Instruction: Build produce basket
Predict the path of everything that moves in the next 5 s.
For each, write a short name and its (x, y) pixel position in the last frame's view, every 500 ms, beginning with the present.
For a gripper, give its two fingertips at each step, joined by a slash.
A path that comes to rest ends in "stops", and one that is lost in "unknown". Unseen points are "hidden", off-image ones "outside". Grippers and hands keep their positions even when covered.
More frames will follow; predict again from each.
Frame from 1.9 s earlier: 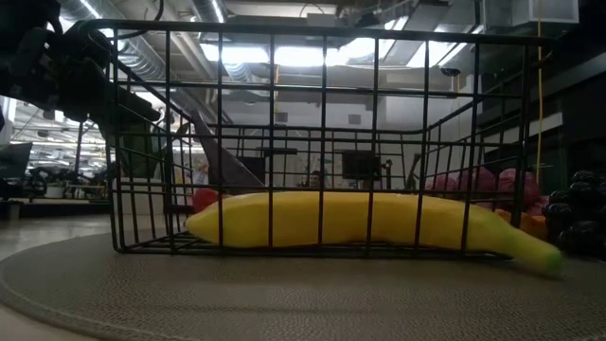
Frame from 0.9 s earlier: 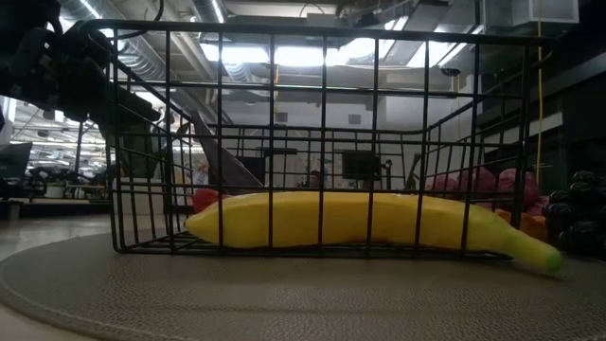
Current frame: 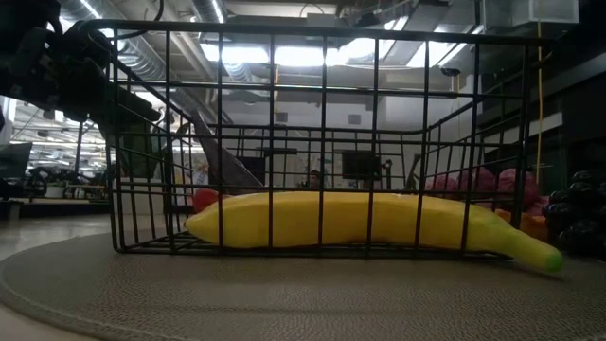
yellow starfruit: hidden hidden hidden hidden hidden hidden (519, 46) (453, 22) (382, 19) (311, 38) (255, 38)
robot's right gripper: outside outside outside outside outside outside outside outside (408, 28)/(409, 28) (318, 46)/(318, 47) (282, 49)/(283, 51)

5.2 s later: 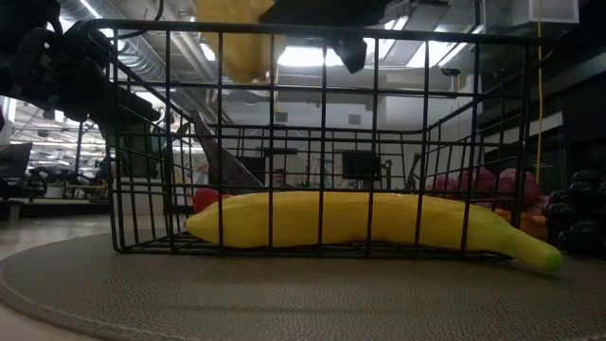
yellow starfruit: (241, 34) (235, 92) (229, 149) (225, 184) stops
robot's right gripper: (262, 38)/(263, 40) (241, 51)/(244, 58) (234, 39)/(240, 55) (240, 23)/(251, 52) (351, 20)/(354, 40) (472, 92)/(476, 102) (552, 91)/(541, 96) (572, 69)/(552, 81) (546, 61)/(535, 71) (532, 98)/(527, 102) (537, 184)/(531, 183)

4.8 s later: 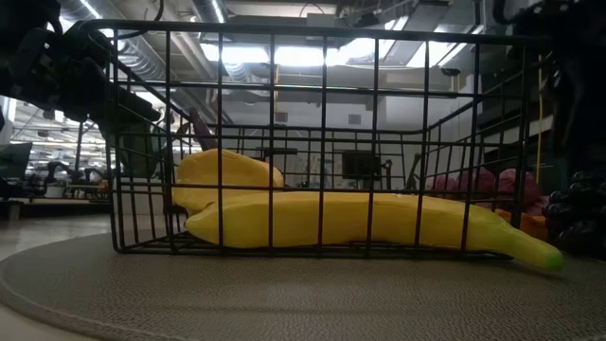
orange carrot: (502, 225) (502, 225) (511, 225) (511, 225) (511, 225) (511, 225) (508, 221) (490, 202) (433, 121) (381, 41) (348, 54)
robot's right gripper: (562, 166)/(551, 168) (546, 212)/(538, 210) outside (532, 199)/(517, 200) (547, 242)/(532, 236) (555, 257)/(542, 251) (544, 254)/(540, 251) (532, 245)/(533, 245) (444, 148)/(446, 148) (390, 74)/(391, 76) (378, 40)/(378, 47)

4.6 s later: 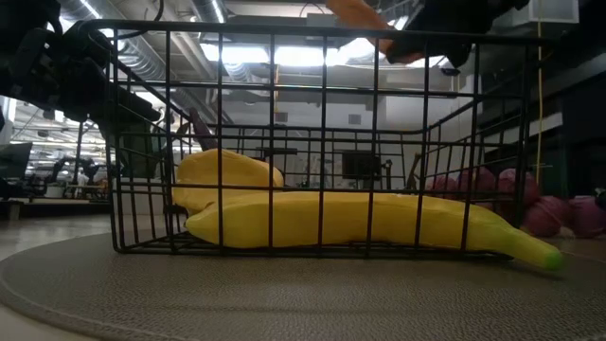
orange carrot: (371, 26) (343, 61) (314, 96) (294, 135) (301, 176) stops
robot's right gripper: (386, 64)/(387, 67) (375, 29)/(374, 37) (350, 31)/(349, 40) (338, 36)/(337, 56) (347, 2)/(347, 28) (374, 9)/(379, 23) (389, 81)/(401, 89) (383, 136)/(396, 143) (376, 179)/(388, 186) (378, 193)/(387, 200) (381, 196)/(388, 200)

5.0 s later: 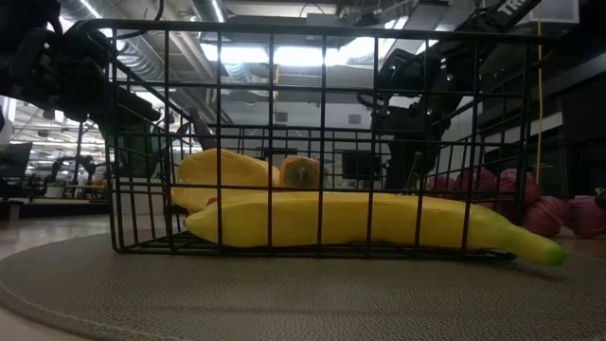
green cucumber: hidden hidden hidden hidden hidden hidden hidden hidden hidden (365, 169) (327, 109)
bag of red onions: (507, 202) (508, 201) (509, 201) (517, 202) stops
robot's right gripper: (381, 196)/(388, 200) (387, 199)/(384, 198) (410, 212)/(404, 211) (420, 218)/(414, 212) (418, 201)/(410, 197) (438, 206)/(421, 205) (446, 224)/(427, 221) (446, 226)/(432, 222) (441, 224)/(438, 222) (393, 181)/(395, 179) (349, 127)/(351, 131)

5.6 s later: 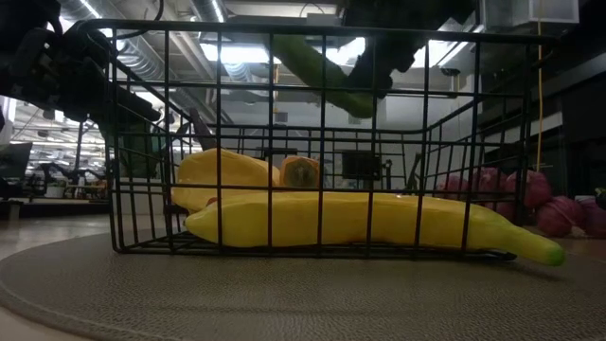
green cucumber: (319, 74) (317, 50) (318, 52) (320, 58) (325, 65) (334, 122) (340, 176) stops
robot's right gripper: (343, 95)/(341, 103) (341, 81)/(339, 91) (343, 78)/(342, 89) (345, 80)/(346, 90) (348, 85)/(349, 93) (359, 94)/(362, 107) (355, 87)/(360, 108) (372, 68)/(375, 86) (451, 31)/(447, 47) (488, 34)/(479, 49) outside/(520, 21)

